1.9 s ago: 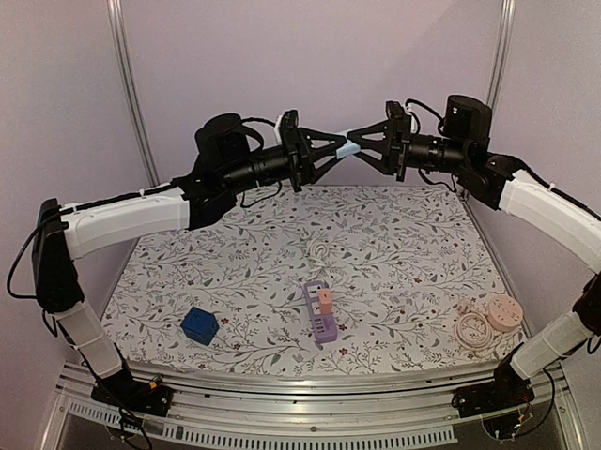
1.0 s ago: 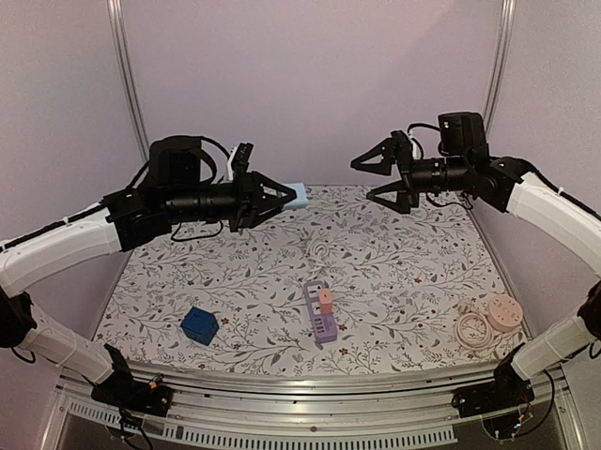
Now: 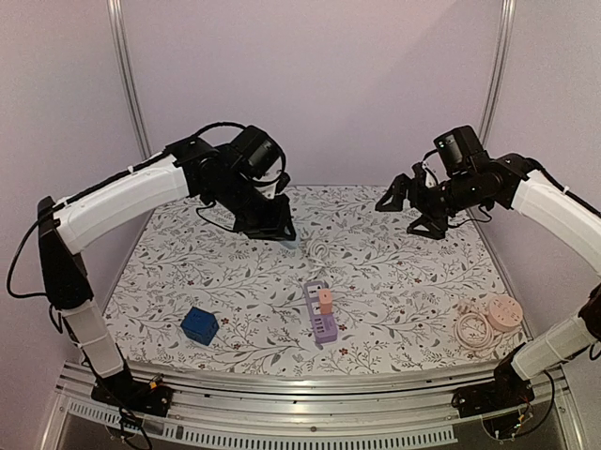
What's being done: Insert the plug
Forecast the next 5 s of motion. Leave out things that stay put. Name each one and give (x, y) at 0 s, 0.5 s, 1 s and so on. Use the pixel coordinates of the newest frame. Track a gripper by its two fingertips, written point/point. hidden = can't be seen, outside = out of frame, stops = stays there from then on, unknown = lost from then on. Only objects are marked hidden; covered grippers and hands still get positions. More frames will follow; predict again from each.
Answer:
light blue plug adapter: (289, 240) (301, 254) (314, 269) (323, 279) (322, 280) (320, 281) (303, 286) (282, 288) (277, 276) (280, 267) (284, 275)
purple power strip with pink adapter: (320, 311) (320, 311) (320, 311) (320, 311) (320, 311) (320, 311) (309, 314) (285, 315) (273, 315) stops
coiled white cord: (317, 251) hidden hidden hidden hidden hidden (309, 256) (306, 257) stops
robot's left gripper: (282, 238)/(294, 237) (312, 260)/(324, 257) (315, 273)/(327, 269) (316, 281)/(327, 278) (314, 283)/(325, 280) (314, 286)/(325, 283) (299, 289)/(310, 288) (270, 290)/(281, 290) (264, 279)/(275, 280) (278, 266)/(289, 267) (279, 274)/(290, 276)
robot's right gripper: (377, 207)/(407, 229) (381, 222)/(413, 243) (382, 235)/(415, 255) (380, 244)/(413, 262) (379, 248)/(413, 264) (378, 251)/(412, 266) (377, 253)/(411, 267) (374, 250)/(408, 264) (369, 242)/(404, 255) (375, 251)/(409, 262) (386, 256)/(421, 265)

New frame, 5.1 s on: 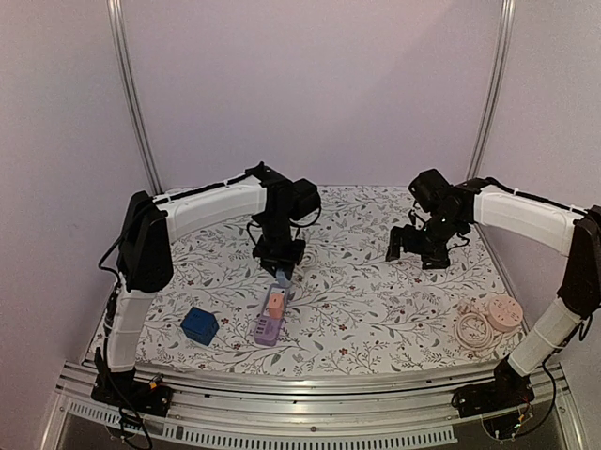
light blue plug adapter: (284, 277) (280, 280) (277, 286) (276, 289) (276, 290) (277, 292) (279, 294) (276, 290) (277, 291) (282, 292) (282, 293)
robot's left gripper: (278, 277)/(289, 279) (276, 281)/(287, 283) (272, 287)/(283, 289) (272, 291)/(283, 293) (271, 291)/(282, 293) (269, 296)/(280, 298) (272, 296)/(283, 298) (273, 288)/(284, 289) (271, 289)/(282, 290) (278, 290)/(290, 291) (277, 293)/(289, 294)
robot's right gripper: (388, 258)/(422, 266) (390, 261)/(425, 269) (392, 264)/(426, 272) (395, 266)/(429, 275) (395, 268)/(430, 277) (395, 268)/(429, 277) (395, 270)/(430, 279) (396, 271)/(431, 280) (395, 269)/(429, 278) (396, 274)/(430, 283) (398, 277)/(432, 286)

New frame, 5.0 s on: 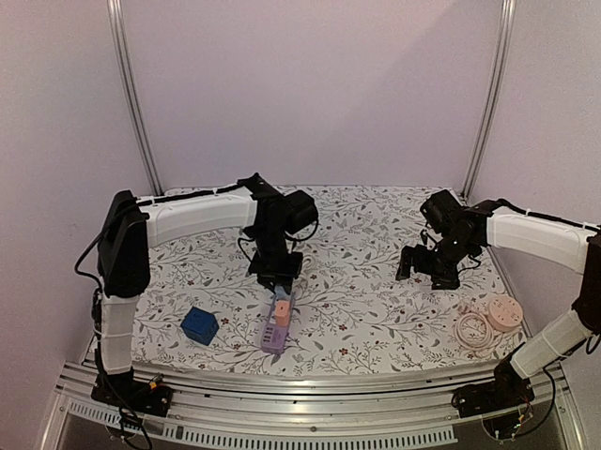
light blue plug adapter: (282, 293) (284, 293) (279, 294) (284, 294) (284, 295) (284, 296) (284, 297) (274, 291) (240, 268) (214, 251) (214, 251)
purple power strip with pink adapter: (278, 323) (278, 323) (278, 323) (278, 323) (278, 323) (277, 323) (274, 322) (265, 316) (233, 292) (209, 274) (208, 274)
coiled white cord: (302, 262) (302, 262) (302, 262) (302, 262) (302, 262) (302, 262) (302, 262) (298, 260) (269, 246) (247, 236) (248, 237)
robot's left gripper: (277, 292)/(289, 293) (280, 295)/(292, 296) (274, 295)/(285, 297) (280, 295)/(291, 297) (280, 296)/(291, 298) (279, 296)/(290, 298) (279, 298)/(290, 301) (268, 289)/(279, 292) (234, 263)/(244, 264) (209, 252)/(218, 252) (203, 243)/(225, 242)
robot's right gripper: (398, 277)/(432, 286) (398, 277)/(432, 286) (397, 277)/(432, 286) (398, 278)/(432, 288) (398, 279)/(432, 288) (398, 279)/(432, 288) (398, 279)/(432, 288) (400, 279)/(434, 287) (397, 260)/(432, 268) (397, 251)/(433, 260) (406, 252)/(443, 263)

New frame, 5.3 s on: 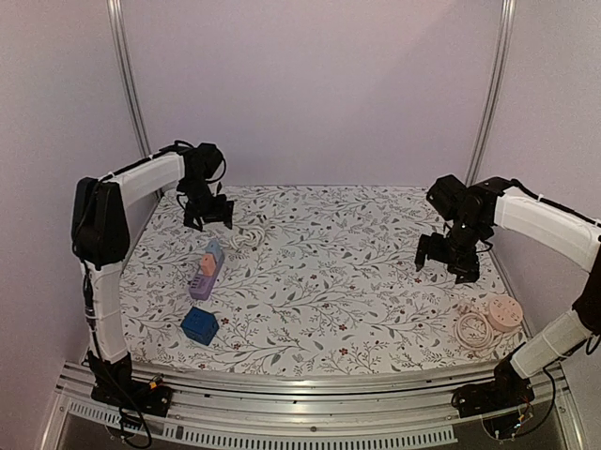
round pink power socket: (504, 313) (504, 313) (504, 313) (502, 314) (491, 306) (442, 289) (363, 274) (335, 301) (335, 301) (335, 301) (328, 301)
coiled pink cord with plug: (473, 328) (473, 328) (473, 328) (468, 326) (458, 318) (415, 306) (350, 304) (336, 339) stops
robot's left gripper: (201, 229)/(230, 227) (198, 211)/(226, 206) (180, 222)/(215, 215) (169, 232)/(204, 224) (159, 241)/(195, 232) (156, 243)/(192, 235) (153, 244)/(189, 236) (166, 244)/(200, 236) (163, 237)/(199, 228) (158, 246)/(195, 237) (154, 258)/(192, 250)
robot's right gripper: (419, 268)/(457, 280) (434, 315)/(467, 331) (434, 315)/(463, 329) (441, 317)/(457, 323) (445, 317)/(448, 318) (400, 287)/(403, 287) (327, 314)/(329, 313) (324, 352)/(342, 338) (327, 310)/(355, 300) (354, 294)/(378, 298) (336, 294)/(351, 298)

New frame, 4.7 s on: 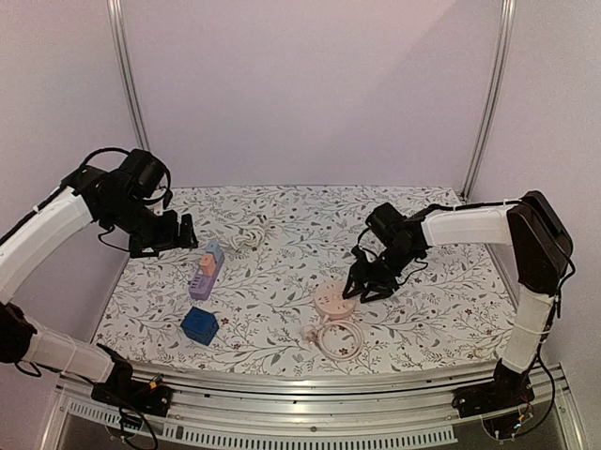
round pink power socket: (334, 301) (323, 301) stops
dark blue cube socket: (200, 325) (200, 325) (200, 325) (200, 325) (200, 325) (209, 317) (239, 286) (282, 237) (299, 211) (294, 224) (290, 226)
robot's left gripper: (160, 253)/(197, 245) (154, 267)/(190, 260) (151, 302)/(190, 300) (171, 311)/(206, 320) (185, 316)/(215, 326) (191, 318)/(211, 325) (233, 277)/(250, 274) (268, 238)/(276, 231) (286, 213)/(292, 196) (281, 235)/(292, 213) (277, 235)/(288, 212)
robot's right gripper: (345, 296)/(361, 300) (330, 288)/(343, 292) (344, 281)/(369, 282) (367, 254)/(398, 255) (377, 254)/(408, 255) (378, 255)/(409, 256) (366, 240)/(395, 244) (357, 226)/(378, 229) (344, 212)/(367, 211) (305, 200)/(337, 203) (291, 219)/(324, 222)

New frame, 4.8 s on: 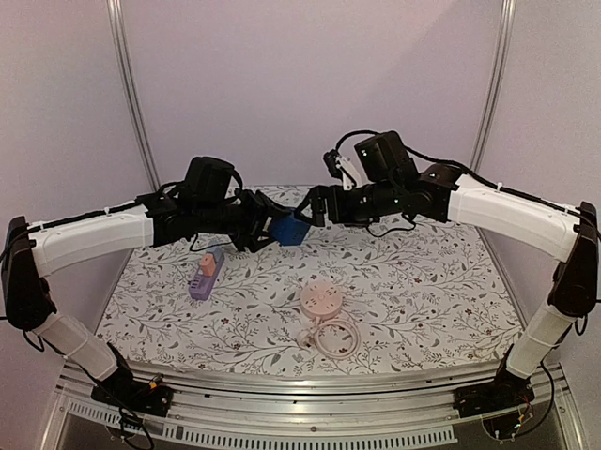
dark blue cube socket: (290, 226) (289, 226) (290, 226) (292, 224) (293, 228) (296, 230) (304, 233) (345, 223) (378, 218) (389, 223) (394, 228)
robot's left gripper: (278, 235)/(289, 212) (278, 235)/(289, 212) (281, 235)/(292, 212) (283, 233)/(294, 210) (284, 235)/(295, 212) (277, 245)/(296, 211) (258, 237)/(282, 209) (228, 266)/(264, 257) (286, 294)/(325, 303) (303, 301)/(340, 310) (298, 327)/(322, 333)
robot's right gripper: (295, 215)/(328, 217) (284, 224)/(316, 227) (281, 233)/(314, 235) (281, 231)/(311, 234) (285, 235)/(306, 235) (288, 244)/(308, 244) (295, 243)/(315, 242) (347, 231)/(366, 229) (373, 227)/(395, 225) (385, 230)/(407, 230) (390, 239)/(412, 239)

